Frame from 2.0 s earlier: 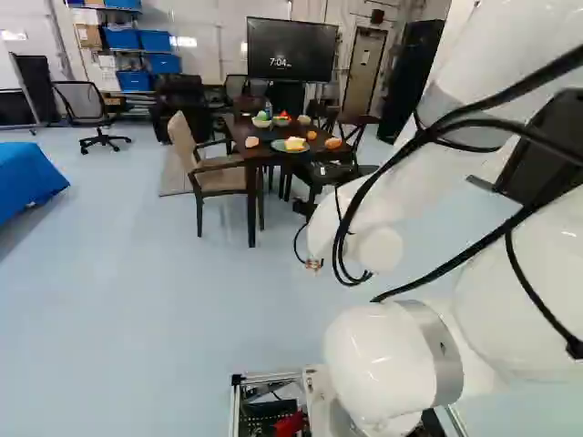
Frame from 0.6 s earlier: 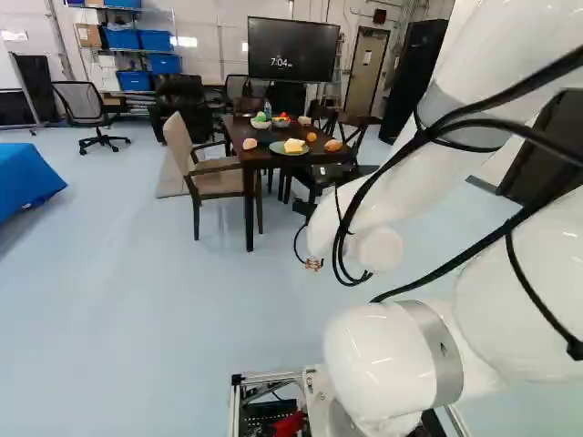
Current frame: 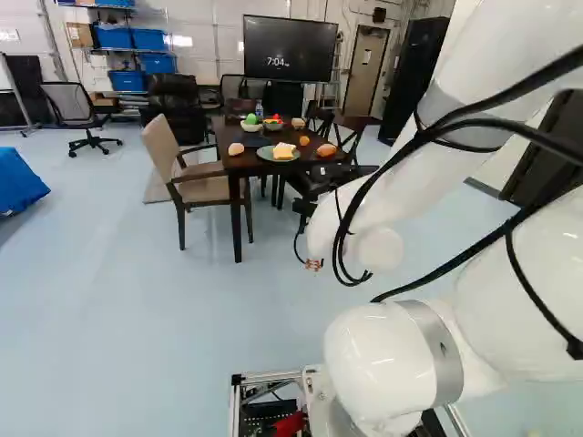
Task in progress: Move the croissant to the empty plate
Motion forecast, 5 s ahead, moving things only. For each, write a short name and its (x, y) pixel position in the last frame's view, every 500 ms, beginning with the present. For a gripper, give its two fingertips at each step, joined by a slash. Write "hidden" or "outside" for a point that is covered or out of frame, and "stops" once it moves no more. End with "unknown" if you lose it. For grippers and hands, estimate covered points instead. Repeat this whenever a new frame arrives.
small golden croissant: (304, 140) (307, 146) (314, 154) (319, 160) hidden hidden hidden hidden hidden hidden hidden
robot's right gripper: (301, 201)/(340, 200) (301, 201)/(340, 200) (301, 201)/(340, 200) (301, 201)/(340, 200) (301, 201)/(340, 200) (301, 201)/(340, 200) (301, 201)/(340, 200) (301, 200)/(340, 200) (304, 189)/(342, 190) (317, 180)/(354, 184) (328, 175)/(364, 181)

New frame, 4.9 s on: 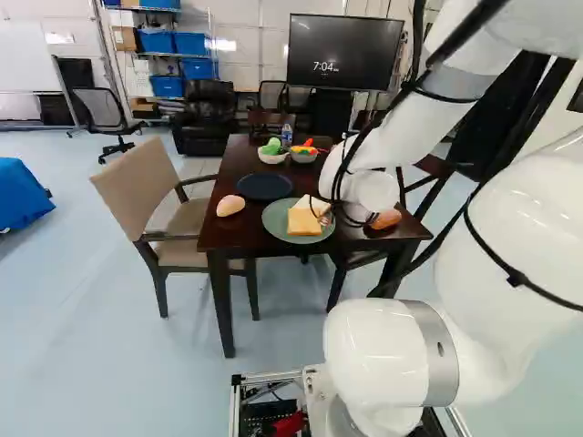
robot's right gripper: (326, 176)/(363, 181) (334, 173)/(370, 180) (339, 171)/(375, 178) (342, 176)/(375, 184) (337, 180)/(369, 187) (333, 182)/(363, 190) (331, 181)/(361, 189) (333, 183)/(358, 190) stops

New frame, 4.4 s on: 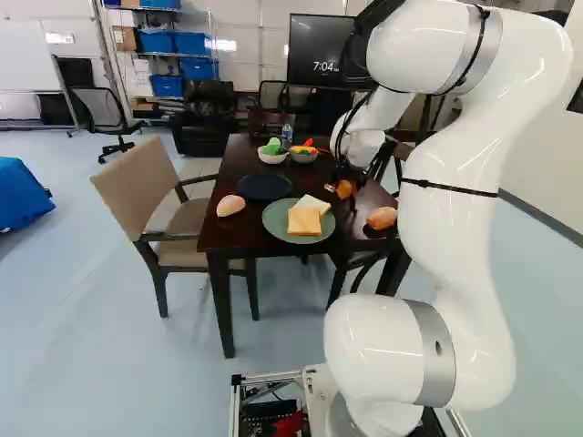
small golden croissant: (344, 189) (344, 189) (344, 189) (344, 189) (344, 189) (344, 187) (338, 183) (327, 177) (316, 172) (304, 169) (293, 166)
robot's right gripper: (336, 185)/(354, 190) (336, 185)/(354, 190) (336, 183)/(354, 188) (336, 184)/(354, 189) (336, 185)/(354, 190) (337, 185)/(352, 189) (334, 177)/(349, 181) (322, 174)/(337, 177) (310, 170)/(325, 173) (298, 166)/(313, 169) (286, 165)/(301, 167)

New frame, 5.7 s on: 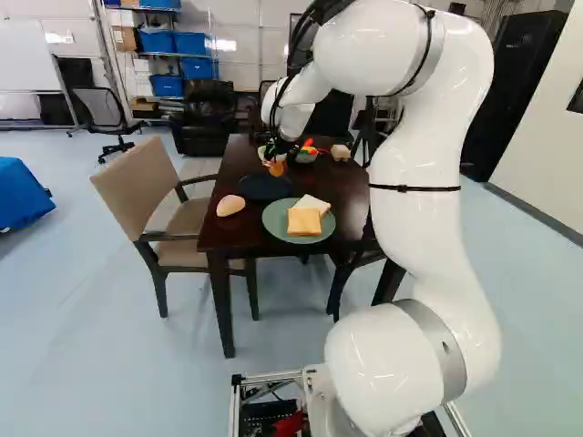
small golden croissant: (276, 168) (266, 178) stops
robot's right gripper: (270, 166)/(285, 168) (259, 176)/(274, 177) (258, 179)/(273, 179) (251, 176)/(281, 178) (250, 172)/(281, 174) (258, 168)/(290, 171) (268, 168)/(301, 171) (280, 166)/(315, 166) stops

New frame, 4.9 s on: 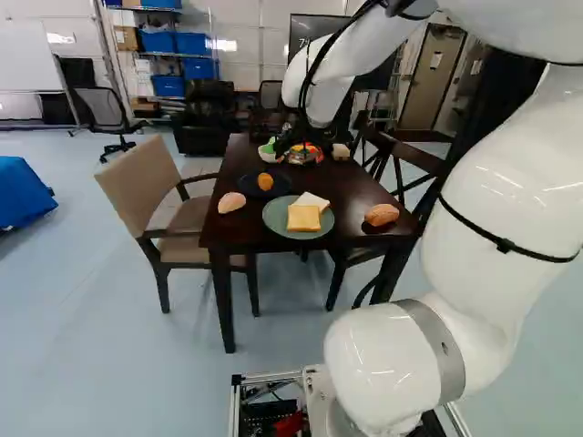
small golden croissant: (265, 181) (269, 172) (272, 164) (273, 156) stops
robot's right gripper: (281, 162)/(317, 162) (281, 162)/(317, 162) (281, 162)/(317, 162) (281, 162)/(317, 162) (281, 162)/(317, 162) (282, 162)/(317, 162) (283, 164)/(318, 164) (285, 169)/(320, 168) (288, 175)/(323, 175) (292, 183)/(328, 183) (296, 191)/(333, 190)

